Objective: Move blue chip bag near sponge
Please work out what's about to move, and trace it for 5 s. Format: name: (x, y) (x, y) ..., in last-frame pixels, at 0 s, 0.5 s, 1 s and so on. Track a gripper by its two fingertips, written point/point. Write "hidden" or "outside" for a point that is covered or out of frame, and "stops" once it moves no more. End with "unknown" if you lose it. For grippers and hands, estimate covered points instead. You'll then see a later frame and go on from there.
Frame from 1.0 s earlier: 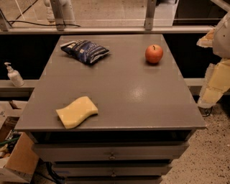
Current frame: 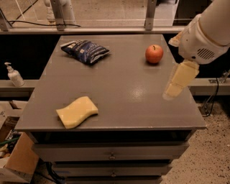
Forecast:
robot gripper: (167, 98)/(170, 42) (137, 86)/(145, 36) (110, 77)/(122, 32) (108, 77)/(120, 33) (99, 77)/(111, 35) (88, 74)/(100, 37) (79, 70)/(90, 38) (79, 67)/(88, 39) (82, 67)/(90, 40) (85, 63)/(90, 44) (88, 54)/(89, 49)

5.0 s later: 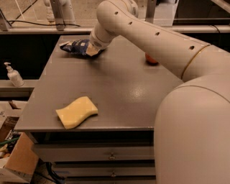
blue chip bag: (82, 48) (82, 52) (83, 56) (92, 63) (95, 71) (96, 81) (95, 86) (93, 86) (92, 86) (95, 85) (96, 84)
yellow sponge: (77, 112) (77, 112) (77, 112) (77, 112) (77, 112) (77, 112) (76, 113) (76, 114) (77, 115) (77, 116) (78, 117)
robot gripper: (88, 54)/(89, 49) (91, 53)/(92, 49) (93, 55)/(94, 51) (103, 61)/(104, 57) (107, 70)/(108, 65) (109, 81)/(110, 76) (108, 90)/(109, 84) (107, 94)/(108, 88) (103, 102)/(109, 83) (102, 110)/(113, 72) (106, 111)/(116, 68)

